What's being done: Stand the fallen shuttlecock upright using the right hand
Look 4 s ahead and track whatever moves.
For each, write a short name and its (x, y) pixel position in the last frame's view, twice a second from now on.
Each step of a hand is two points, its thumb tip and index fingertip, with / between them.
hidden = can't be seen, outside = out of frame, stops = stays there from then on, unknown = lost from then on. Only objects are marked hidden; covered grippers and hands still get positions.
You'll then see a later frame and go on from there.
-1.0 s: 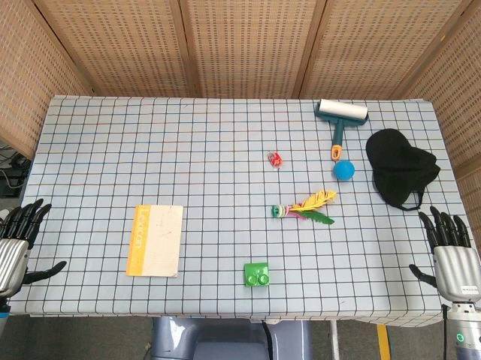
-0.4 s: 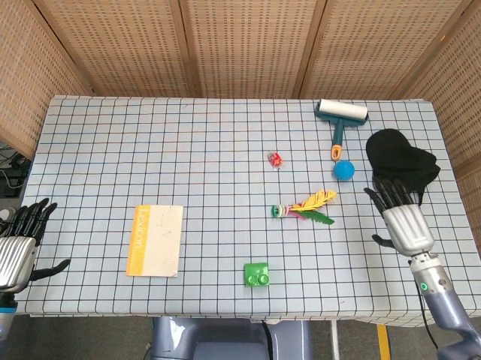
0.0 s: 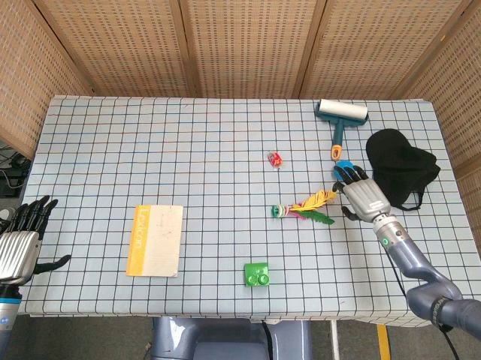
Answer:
colorful feather shuttlecock: (304, 208) (304, 208) (304, 208) (303, 209) (298, 206) (312, 200) (310, 198) (316, 196) (318, 193)
right robot hand: (343, 208)/(334, 188) (335, 202)/(325, 185) (329, 202)/(321, 187) (327, 202)/(320, 188) (319, 197)/(312, 184) (307, 192)/(299, 180) (304, 187)/(296, 175) (318, 191)/(297, 142) (384, 214)/(386, 157)

